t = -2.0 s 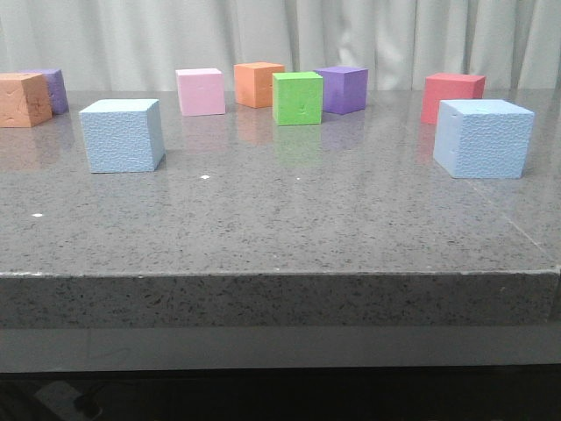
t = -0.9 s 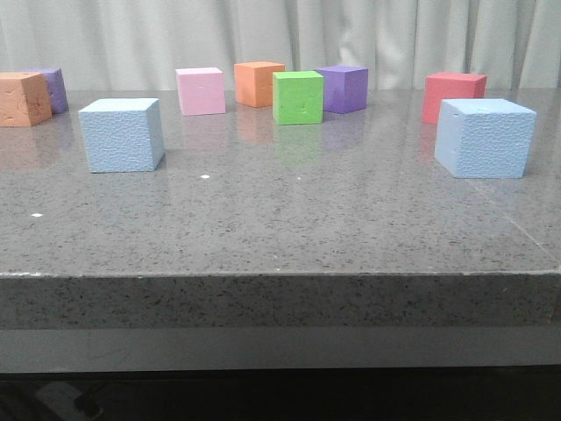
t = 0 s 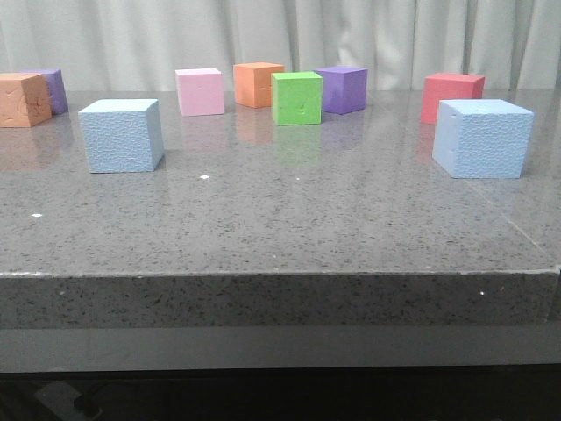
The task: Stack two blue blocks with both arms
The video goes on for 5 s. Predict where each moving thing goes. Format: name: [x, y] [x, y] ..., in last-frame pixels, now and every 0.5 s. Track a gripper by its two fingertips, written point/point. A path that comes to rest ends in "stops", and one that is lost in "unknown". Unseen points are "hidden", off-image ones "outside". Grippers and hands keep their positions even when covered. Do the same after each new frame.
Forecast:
light blue foam block: [484, 138] [484, 138] [484, 138] [484, 138] [484, 138] [484, 138] [484, 138] [484, 138] [482, 137] [443, 125] [352, 98]
robot's right gripper: outside outside outside outside outside outside [500, 26]/outside [443, 71]/[508, 72] [439, 128]/[501, 128] [425, 109]/[480, 112] [318, 89]/[373, 90]

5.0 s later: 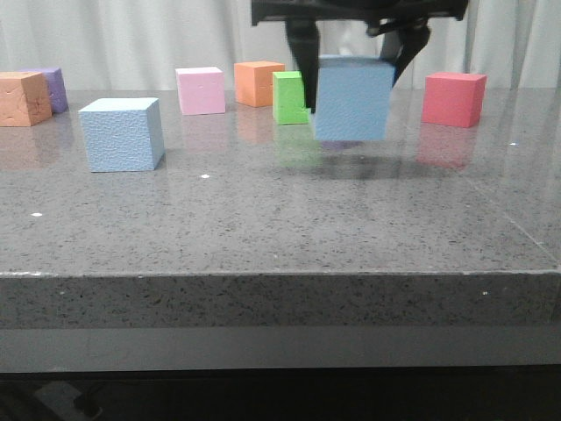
light blue foam block: [352, 98] [343, 112] [333, 127] [327, 135] stops
robot's left gripper: outside outside outside outside outside outside outside outside outside [58, 14]/[119, 14] [88, 92]/[146, 94]
robot's right gripper: [318, 89]/[373, 90] [295, 113]/[346, 114] [292, 114]/[353, 115] [326, 30]/[394, 25] outside outside outside stops

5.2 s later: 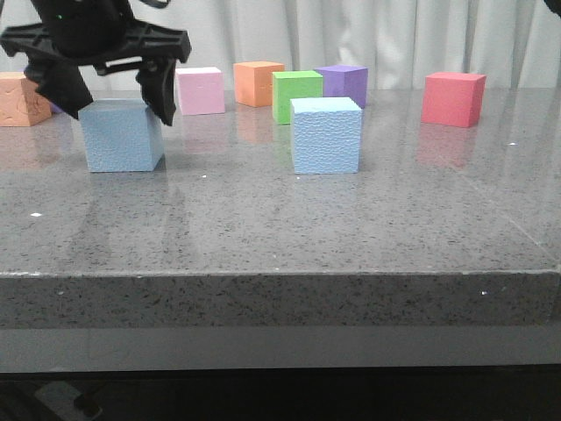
light blue foam block: [122, 135] [121, 131] [187, 24] [265, 30] [329, 40] [330, 68] [330, 73] stops
robot's left gripper: [95, 116]/[152, 118] [107, 138]/[151, 139] [184, 31]/[215, 36] [263, 29]/[282, 38] [330, 29]/[339, 49] [332, 67]/[340, 89] [333, 60]/[343, 89] outside outside outside outside

